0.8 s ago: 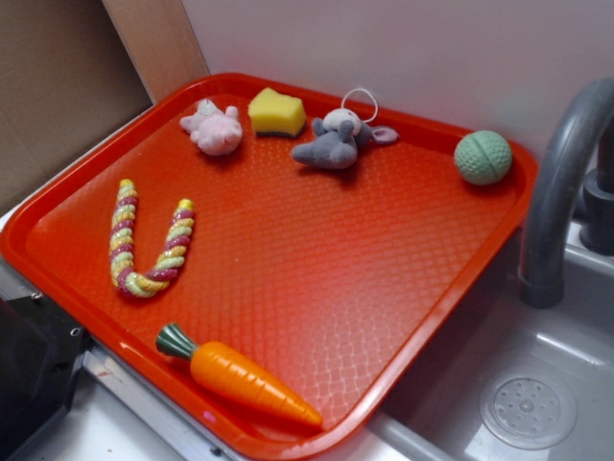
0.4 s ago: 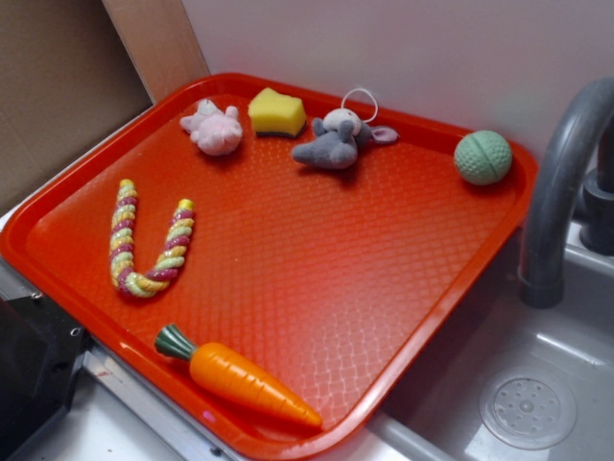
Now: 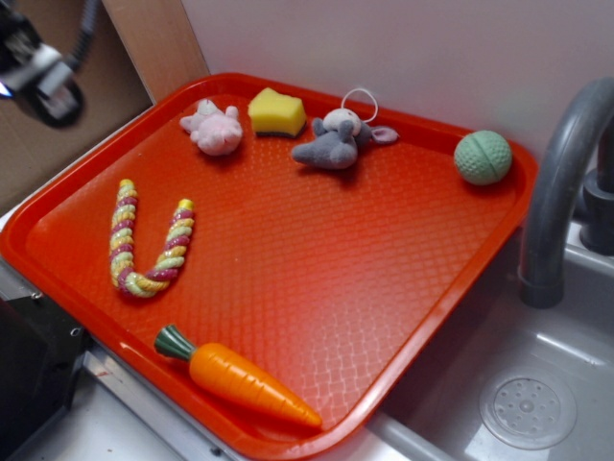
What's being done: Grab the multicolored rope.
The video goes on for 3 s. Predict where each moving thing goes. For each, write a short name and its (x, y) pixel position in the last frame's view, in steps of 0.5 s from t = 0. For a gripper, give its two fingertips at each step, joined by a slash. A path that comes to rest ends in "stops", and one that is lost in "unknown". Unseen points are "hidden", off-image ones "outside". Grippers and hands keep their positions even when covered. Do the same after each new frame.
multicolored twisted rope: (150, 241) (150, 241) (149, 242) (148, 243) (147, 245) (147, 212) (147, 192)
robot's right gripper: (23, 82)/(69, 103) (112, 160)/(159, 186) (150, 190)/(193, 215) (176, 221)/(215, 242) (186, 225)/(215, 240) (202, 225)/(221, 237) (186, 99)/(209, 111)

